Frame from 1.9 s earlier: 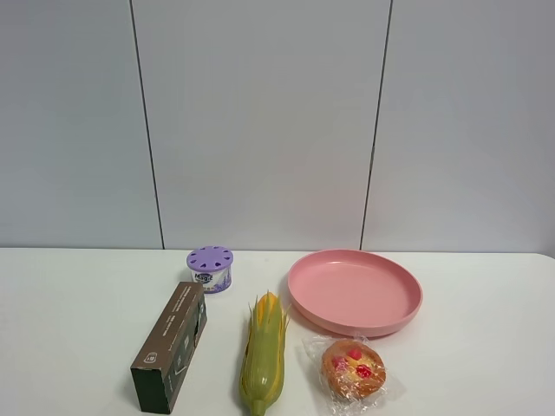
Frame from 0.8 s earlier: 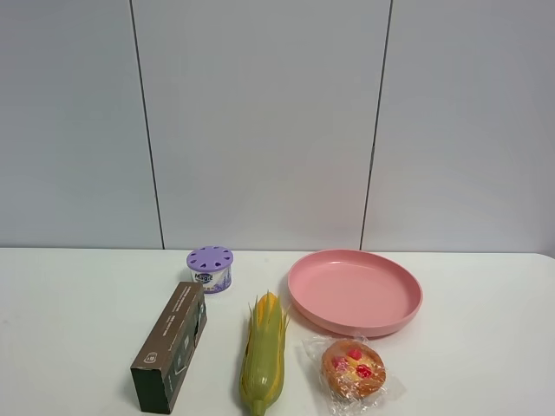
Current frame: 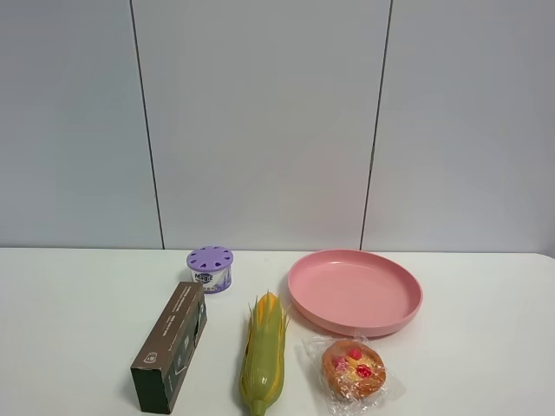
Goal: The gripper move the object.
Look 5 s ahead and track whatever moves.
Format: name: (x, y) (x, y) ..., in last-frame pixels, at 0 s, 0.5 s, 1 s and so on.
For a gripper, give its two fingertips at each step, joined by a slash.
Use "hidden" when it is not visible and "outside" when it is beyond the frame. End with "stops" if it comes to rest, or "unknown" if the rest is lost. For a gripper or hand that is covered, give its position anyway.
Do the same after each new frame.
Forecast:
black two-finger gripper: outside outside outside (304, 6)/(353, 29) (204, 63)/(267, 64) (169, 143)/(234, 137) (176, 222)/(236, 219) (184, 240)/(240, 233) (176, 251)/(231, 243) (181, 268)/(235, 256) (183, 273)/(235, 261)

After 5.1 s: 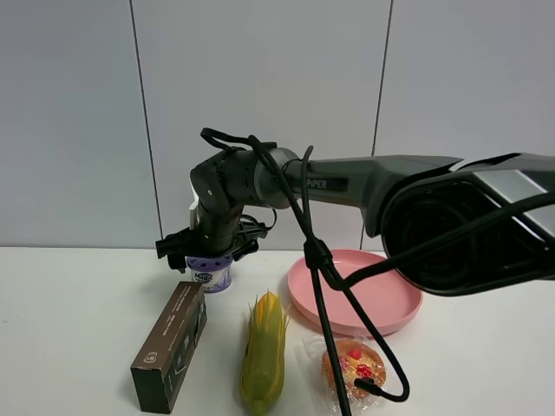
purple-lidded air freshener tub: (210, 269) (212, 269) (230, 230) (271, 134) (321, 56) (414, 69) (424, 163) (369, 261) (356, 276) (359, 278) (362, 289)
black two-finger gripper: (183, 273)/(235, 261) (186, 274)/(235, 262) (203, 236)/(252, 224) (241, 143)/(296, 124) (287, 66)/(347, 42) (376, 81)/(442, 51) (389, 169)/(451, 152) (341, 261)/(394, 255) (331, 276)/(382, 266) (333, 279)/(384, 268) (335, 290)/(386, 279)

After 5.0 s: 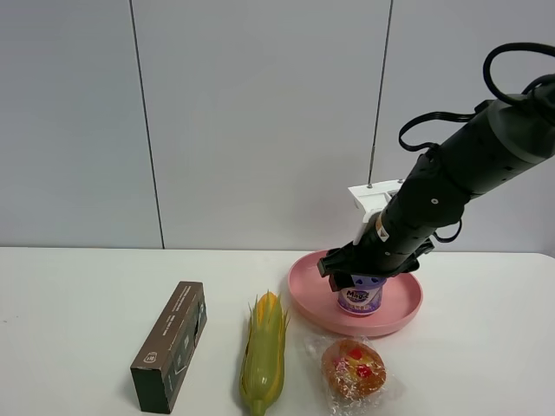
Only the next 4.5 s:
purple-lidded air freshener tub: (362, 289) (387, 277) (362, 273) (349, 282) stops
black two-finger gripper: (335, 290)/(386, 279) (359, 282)/(413, 266) (337, 276)/(389, 263) (326, 285)/(376, 272) (324, 291)/(377, 275) (366, 219)/(426, 198) (513, 109)/(535, 84) outside outside outside

